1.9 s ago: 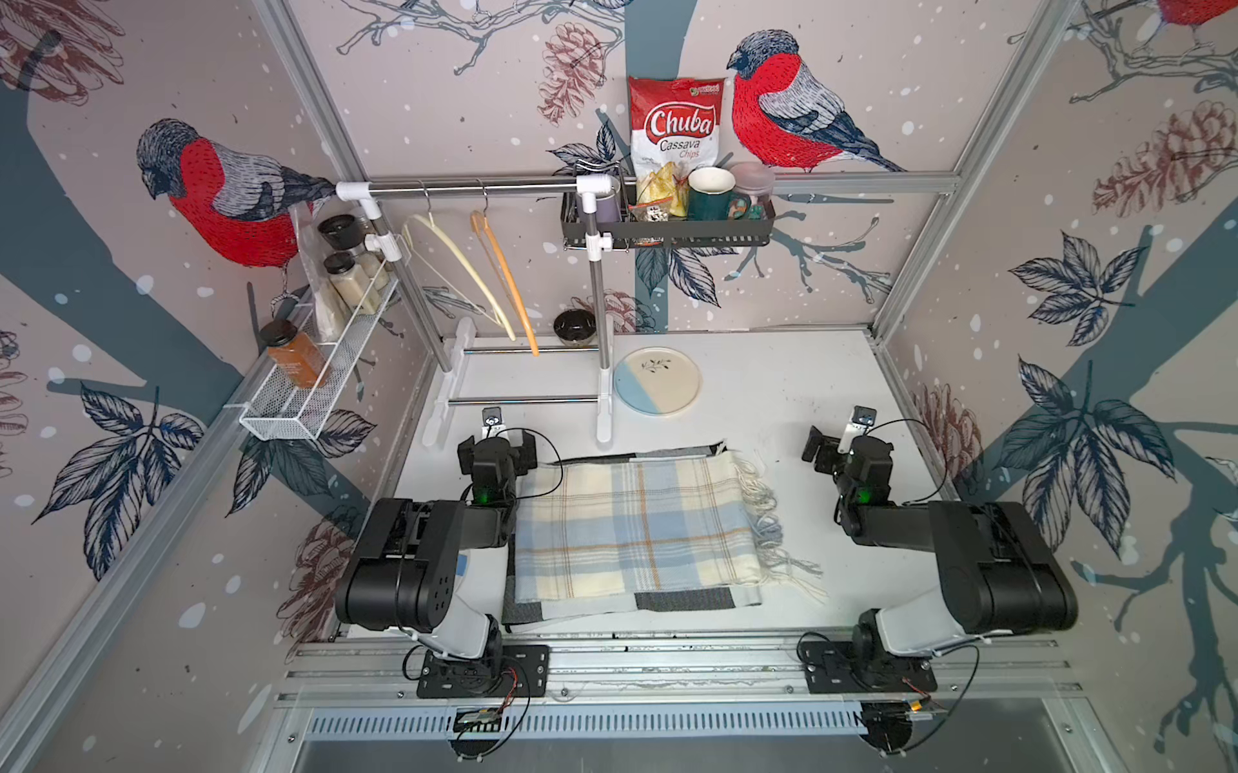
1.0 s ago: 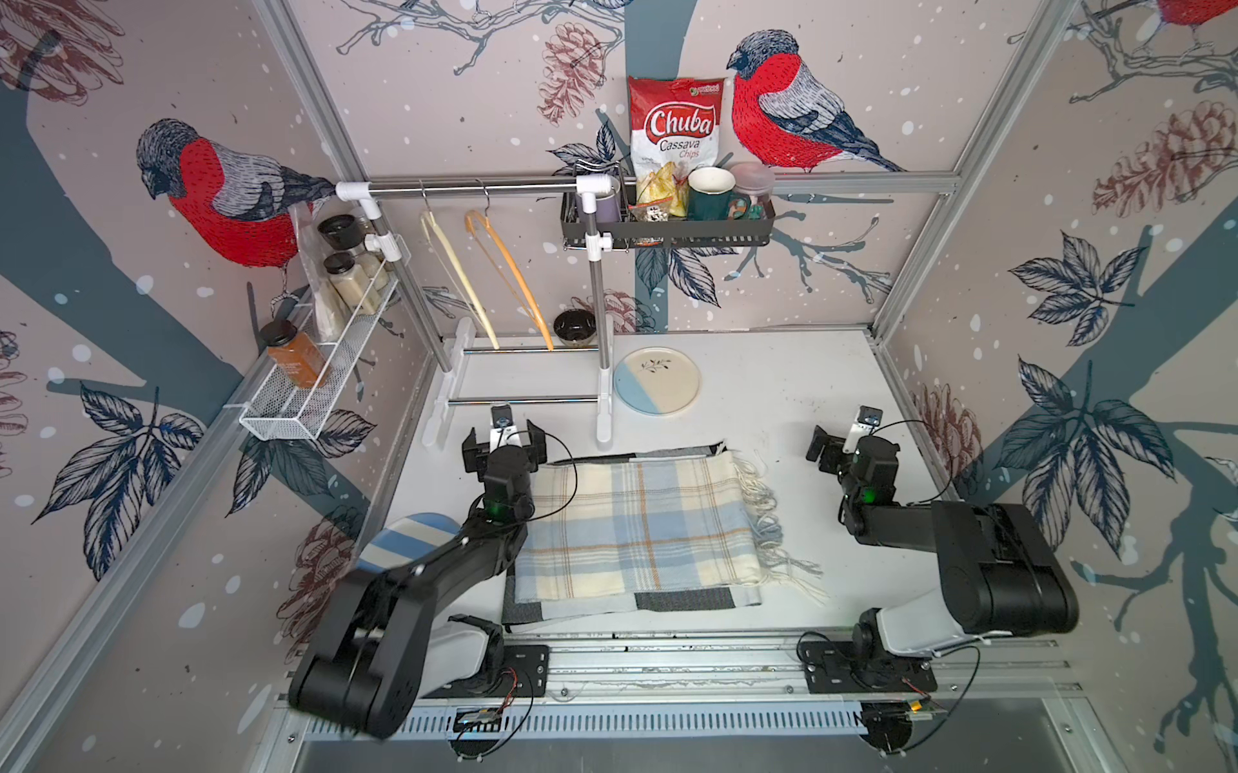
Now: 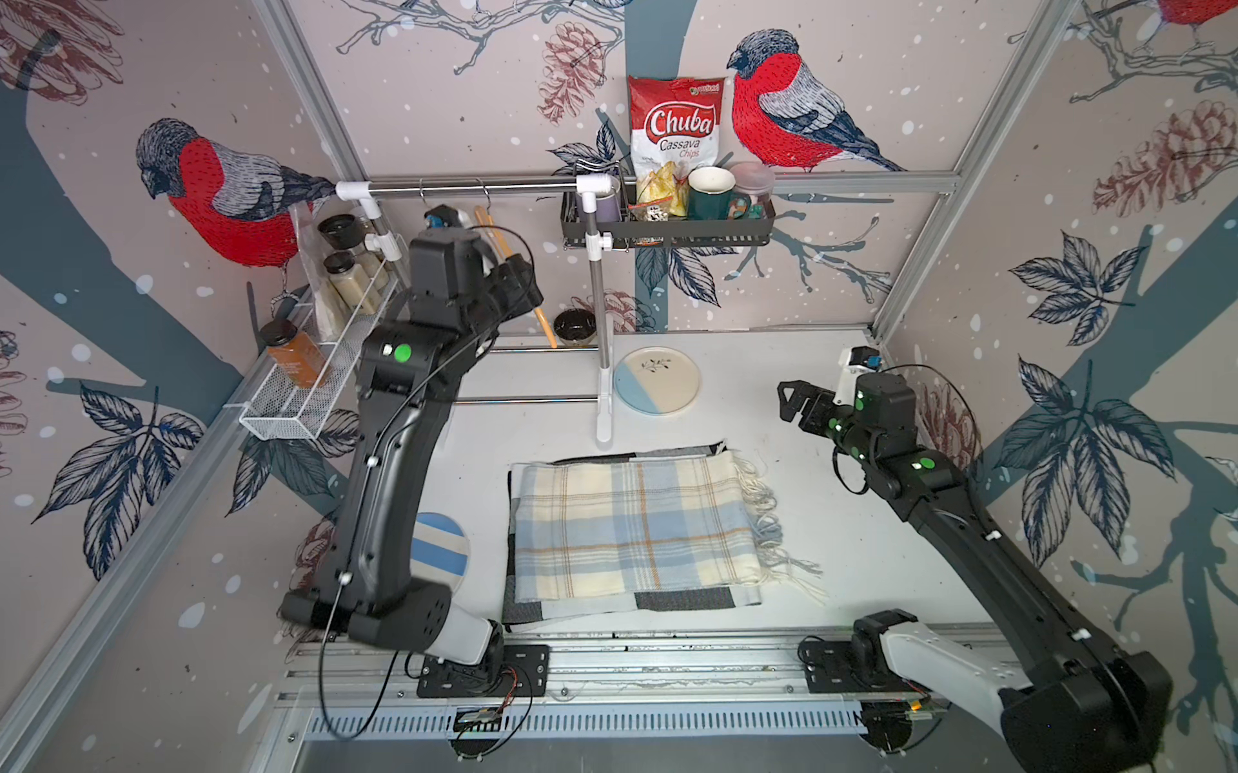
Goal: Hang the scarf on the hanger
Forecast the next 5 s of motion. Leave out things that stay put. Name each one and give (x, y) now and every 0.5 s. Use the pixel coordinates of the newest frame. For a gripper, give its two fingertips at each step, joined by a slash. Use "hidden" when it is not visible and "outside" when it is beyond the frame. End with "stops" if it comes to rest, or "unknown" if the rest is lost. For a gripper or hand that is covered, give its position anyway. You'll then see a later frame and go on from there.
orange wooden hanger: (511, 272) (505, 274) (494, 272) (518, 333) (574, 417) (594, 454) (591, 465) (605, 484) (626, 514) (627, 522) (636, 524)
cream and blue plaid scarf: (644, 531) (644, 531) (644, 531) (644, 531) (644, 531) (644, 531) (644, 531) (644, 531) (644, 531) (645, 530) (669, 527)
robot's left gripper: (488, 287)/(530, 270) (500, 284)/(528, 278) (490, 282)/(497, 281) (496, 332)/(503, 331) (573, 480)/(579, 481) (586, 485)/(592, 486) (587, 492)/(592, 494) (573, 473)/(625, 488) (505, 506)/(553, 491) (515, 528)/(541, 518) (585, 485)/(587, 485)
robot's right gripper: (781, 386)/(826, 401) (775, 401)/(820, 411) (771, 404)/(816, 413) (771, 404)/(815, 412) (681, 397)/(715, 397) (599, 404)/(633, 410) (614, 413)/(624, 416) (648, 424)/(649, 425) (673, 473)/(674, 474) (681, 479)/(682, 479) (691, 481)/(692, 482)

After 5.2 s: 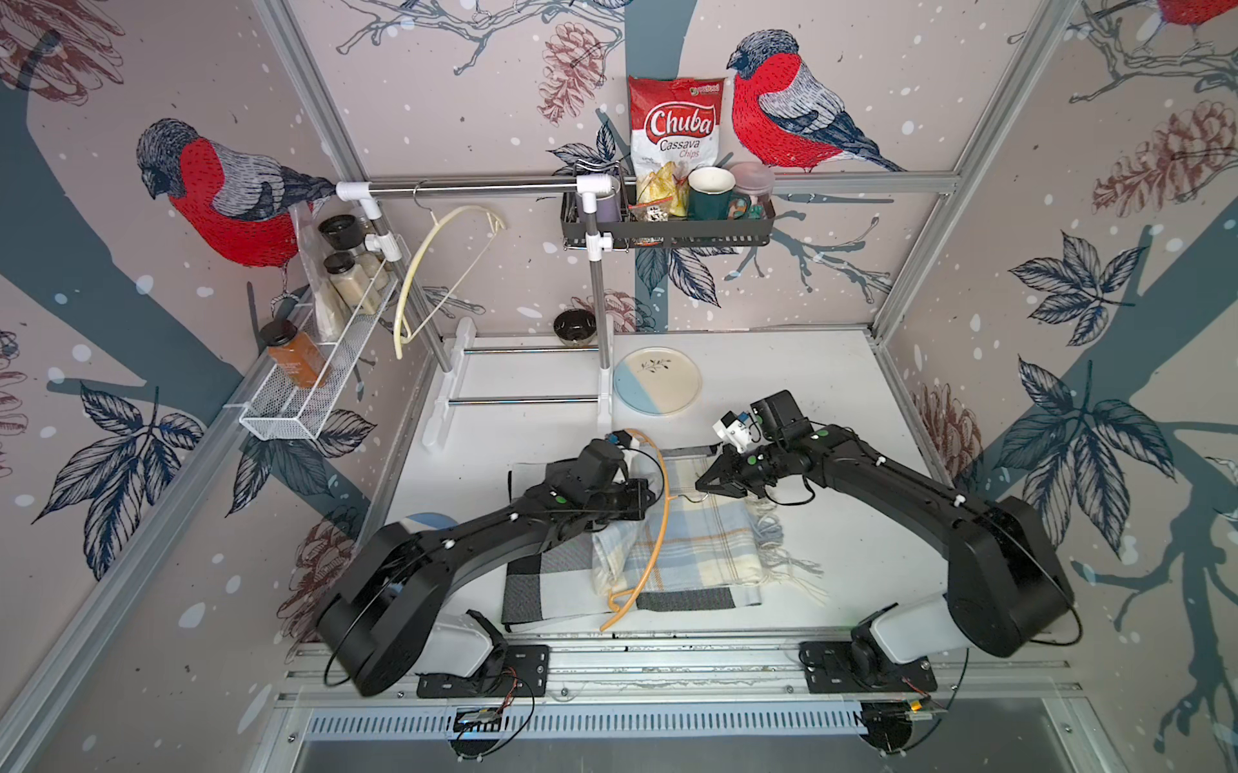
orange wooden hanger: (640, 526) (650, 526) (648, 528) (646, 528) (646, 528) (645, 529) (643, 530) (640, 531) (631, 530) (610, 526) (607, 524)
cream hanger: (439, 271) (441, 273) (443, 275) (446, 278) (450, 278) (453, 275) (457, 273) (461, 270) stops
robot's left gripper: (652, 497)/(654, 497) (663, 502)/(684, 502) (623, 487)/(656, 489) (595, 515)/(618, 507) (673, 502)/(678, 502) (605, 495)/(612, 494) (636, 518)/(659, 518) (582, 519)/(622, 519) (611, 520)/(651, 533) (608, 521)/(613, 522) (607, 517)/(613, 518)
robot's right gripper: (697, 487)/(698, 488) (706, 491)/(708, 492) (707, 492)/(708, 493) (703, 495)/(704, 496) (702, 495)/(704, 496) (703, 492)/(704, 493) (685, 493)/(687, 493) (676, 478)/(683, 482) (629, 470)/(644, 480) (642, 440)/(663, 455) (641, 496)/(665, 505)

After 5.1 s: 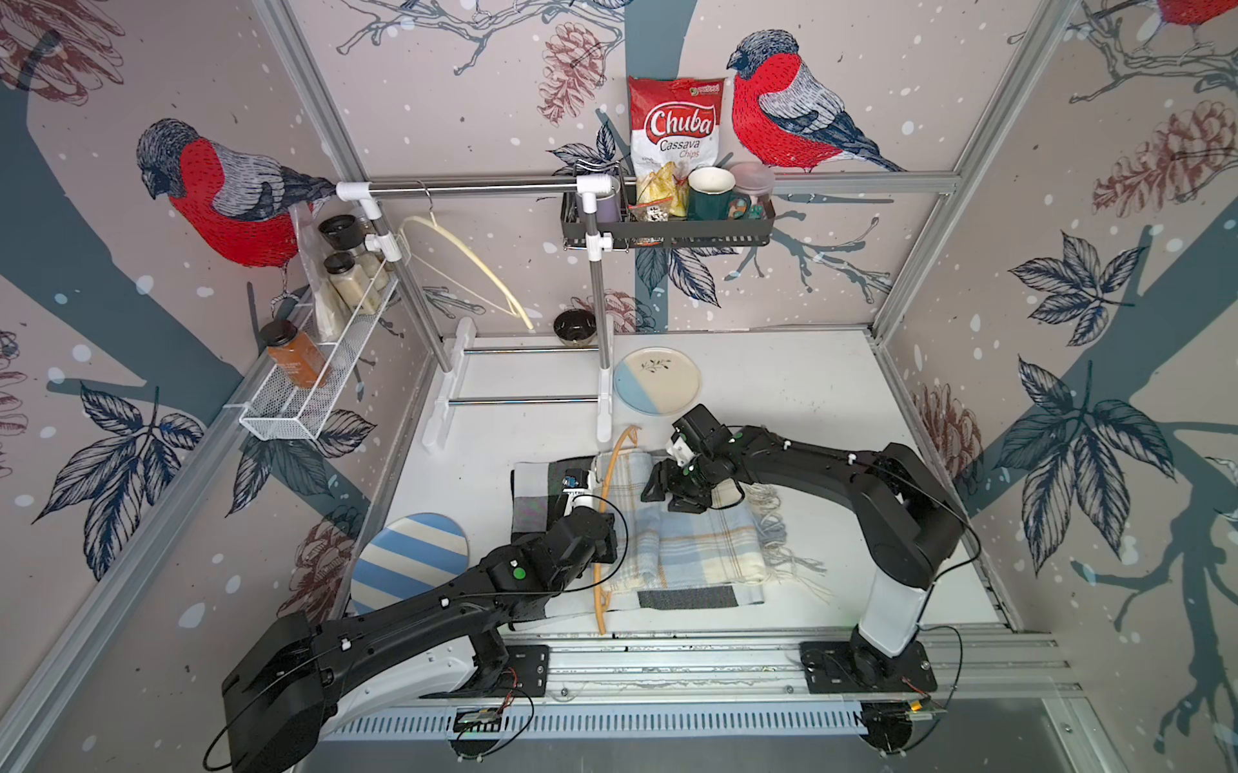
orange wooden hanger: (607, 524) (607, 524) (611, 521) (615, 518) (624, 515) (642, 514) (656, 470) (634, 461) (613, 453) (600, 444) (590, 429)
cream and blue plaid scarf: (687, 522) (689, 522) (691, 517) (693, 513) (699, 512) (712, 516) (714, 489) (686, 478) (657, 467) (635, 456) (617, 444)
robot's left gripper: (606, 517)/(612, 517) (606, 518)/(611, 518) (607, 518)/(613, 518) (608, 517)/(614, 517) (637, 502)/(642, 502) (639, 506)/(644, 505) (657, 458)/(662, 459) (637, 404)/(644, 404) (611, 413)/(618, 413) (605, 419)/(612, 419) (600, 401)/(607, 400)
robot's right gripper: (642, 499)/(667, 508) (633, 509)/(644, 513) (633, 507)/(650, 510) (637, 513)/(639, 513) (707, 481)/(709, 482) (740, 505)/(742, 506) (739, 493)/(740, 494) (699, 450)/(700, 451) (676, 471)/(677, 472) (662, 494)/(663, 495) (659, 472)/(682, 481)

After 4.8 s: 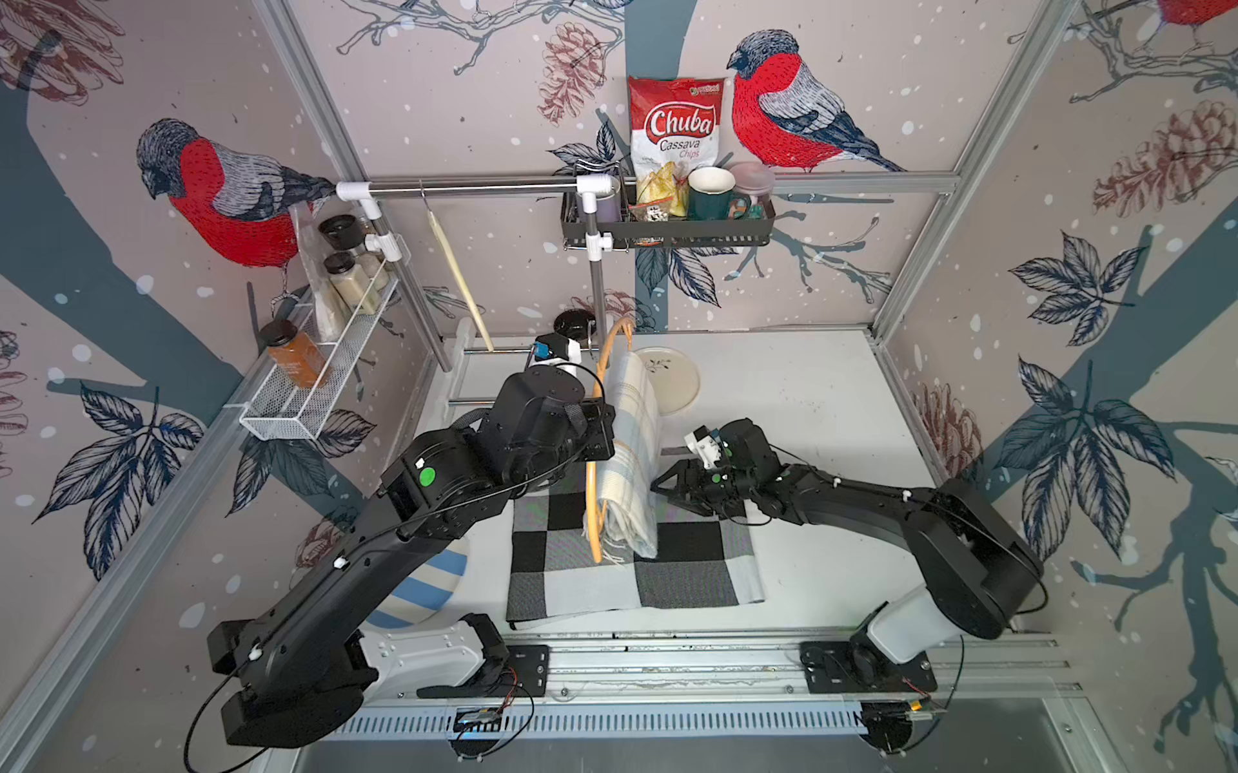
orange wooden hanger: (600, 437) (576, 417) (538, 386) (516, 340) (513, 302) (516, 288) (520, 280) (520, 279) (515, 280) (518, 278) (526, 276)
cream and blue plaid scarf: (627, 450) (604, 435) (558, 409) (543, 366) (530, 337) (537, 323) (542, 315) (536, 317) (523, 322) (525, 322) (537, 319)
robot's left gripper: (606, 411)/(612, 410) (579, 395)/(586, 394) (530, 358)/(537, 356) (520, 301)/(526, 299) (508, 273)/(513, 270) (513, 263)/(517, 260) (519, 249)/(523, 246) (525, 250)/(529, 247) (498, 259)/(536, 237) (424, 283)/(476, 259) (441, 278)/(452, 275)
robot's right gripper: (652, 487)/(668, 499) (634, 482)/(648, 483) (638, 465)/(652, 467) (678, 464)/(692, 467) (688, 480)/(702, 481) stops

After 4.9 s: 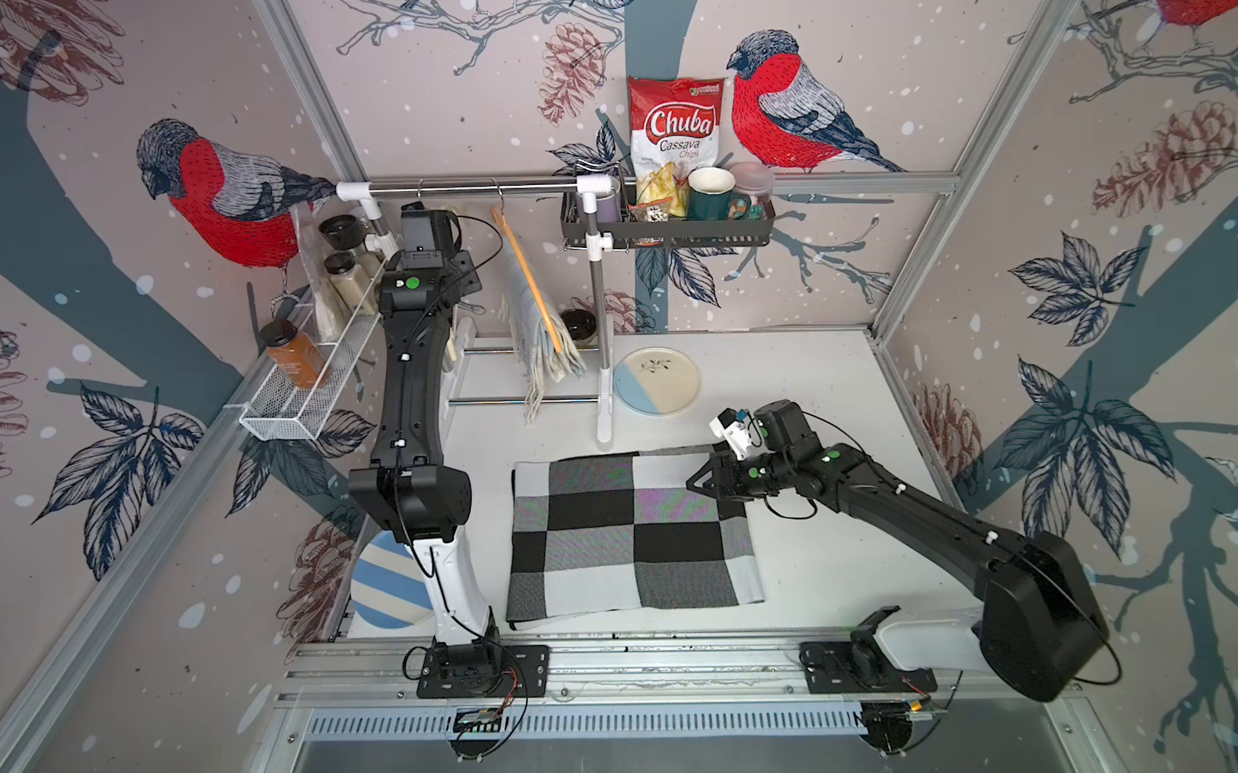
cream hanger: (445, 278) (435, 282) (437, 317) (503, 443) (532, 511) (557, 519) (597, 520) (640, 522) (637, 531) (632, 529) (651, 526)
black and grey checkered scarf: (632, 533) (632, 533) (632, 533) (632, 533) (632, 533) (632, 533) (632, 533) (632, 533) (618, 532) (598, 533) (617, 530)
robot's left gripper: (434, 278)/(461, 269) (437, 272)/(443, 270) (431, 317)/(438, 315) (493, 468)/(498, 466) (518, 524)/(522, 522) (543, 527)/(546, 524) (600, 522)/(605, 521) (628, 532)/(633, 531) (631, 551)/(637, 550) (637, 548)/(643, 546) (654, 548)/(659, 547)
robot's right gripper: (688, 486)/(703, 487) (691, 488)/(707, 490) (692, 491)/(707, 493) (697, 476)/(711, 476) (686, 488)/(701, 488) (740, 491)/(761, 501) (738, 492)/(760, 503) (719, 504)/(740, 515) (667, 486)/(669, 488) (619, 522)/(621, 524) (648, 475)/(663, 492)

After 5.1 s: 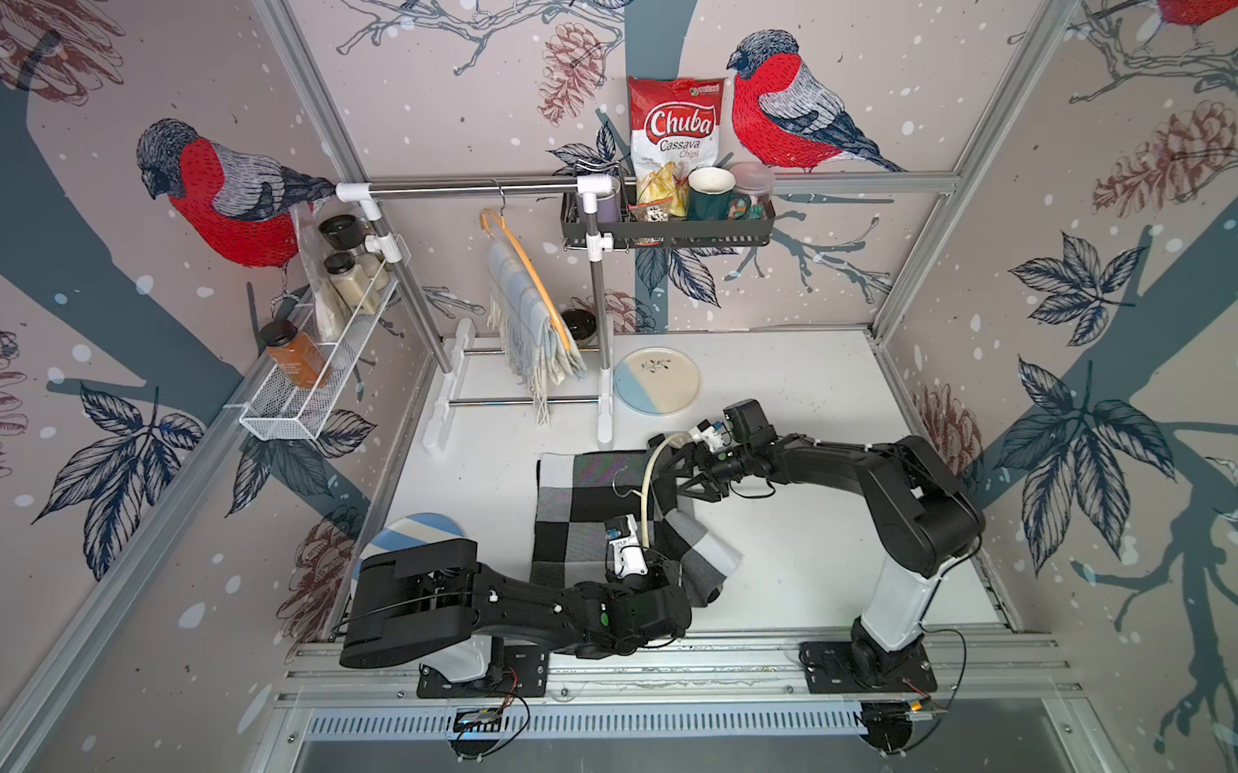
cream hanger: (656, 526) (658, 526) (658, 528) (667, 530) (669, 531) (683, 531) (706, 526) (714, 522) (698, 514) stops
robot's left gripper: (653, 549)/(659, 548) (653, 550)/(659, 549) (651, 549)/(657, 548) (657, 549)/(662, 549) (653, 552)/(659, 552) (669, 546)/(675, 546) (688, 539)/(694, 541) (693, 538)/(699, 540) (661, 536)/(713, 555) (597, 503)/(643, 501) (631, 507)/(638, 506)
robot's right gripper: (660, 474)/(677, 492) (684, 554)/(703, 562) (646, 553)/(653, 555) (676, 513)/(689, 525) (645, 549)/(650, 551) (713, 481)/(727, 500) (709, 438)/(731, 454) (699, 469)/(706, 472) (723, 471)/(725, 471) (735, 480)/(737, 481) (735, 482)/(737, 483)

